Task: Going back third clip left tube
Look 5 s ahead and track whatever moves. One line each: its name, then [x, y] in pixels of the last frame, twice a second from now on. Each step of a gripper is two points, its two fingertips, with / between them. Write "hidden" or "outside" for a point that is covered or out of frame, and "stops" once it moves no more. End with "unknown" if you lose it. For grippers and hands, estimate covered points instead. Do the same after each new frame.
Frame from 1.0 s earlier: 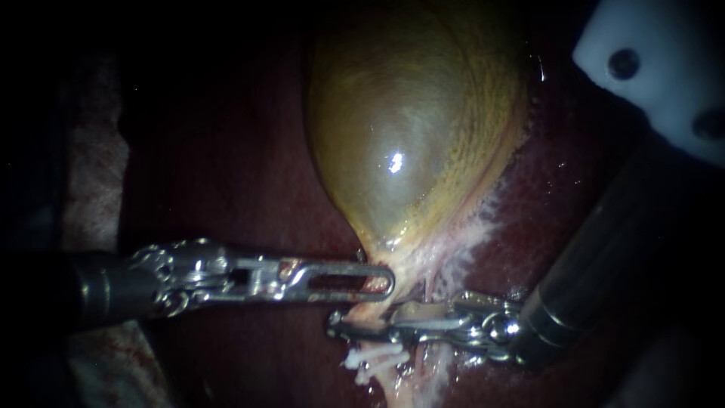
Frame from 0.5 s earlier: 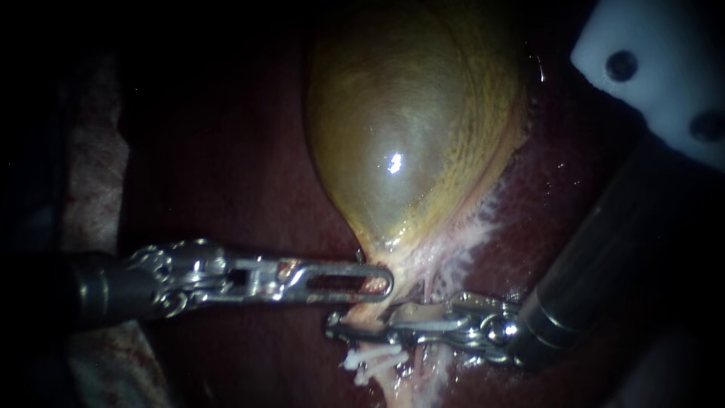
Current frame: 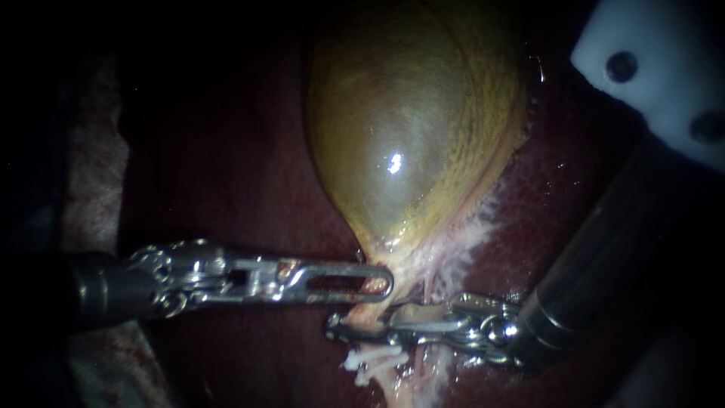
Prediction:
white surgical clip: [368, 331] [370, 329] [372, 326] [374, 328] [375, 328] [375, 329] [376, 329] [376, 328] [376, 328] [387, 326] [398, 325]
white surgical clip: [372, 355] [378, 358] [383, 362] [386, 363] [387, 362] [387, 361] [388, 359] [389, 358] [389, 358] [395, 357] [402, 356]
white surgical clip: [381, 367] [386, 369] [391, 372] [392, 373] [394, 373] [394, 372] [394, 372] [394, 371] [395, 371] [400, 370] [406, 369]
left gripper: [392, 280]/[389, 284] [392, 279]/[389, 284] [393, 279]/[390, 283] [394, 279]/[390, 283] [394, 279]/[391, 283] [394, 279]/[391, 283] [394, 279]/[391, 283] [394, 279]/[391, 283] [394, 279]/[391, 283] [406, 279]/[403, 284] [418, 280]/[415, 284]
right gripper: [332, 320]/[327, 334] [339, 320]/[330, 343] [351, 316]/[334, 356] [361, 312]/[341, 359] [367, 309]/[346, 354] [380, 308]/[359, 351] [413, 306]/[393, 348] [448, 293]/[431, 341] [483, 265]/[462, 324] [492, 261]/[471, 322] [493, 262]/[475, 323]

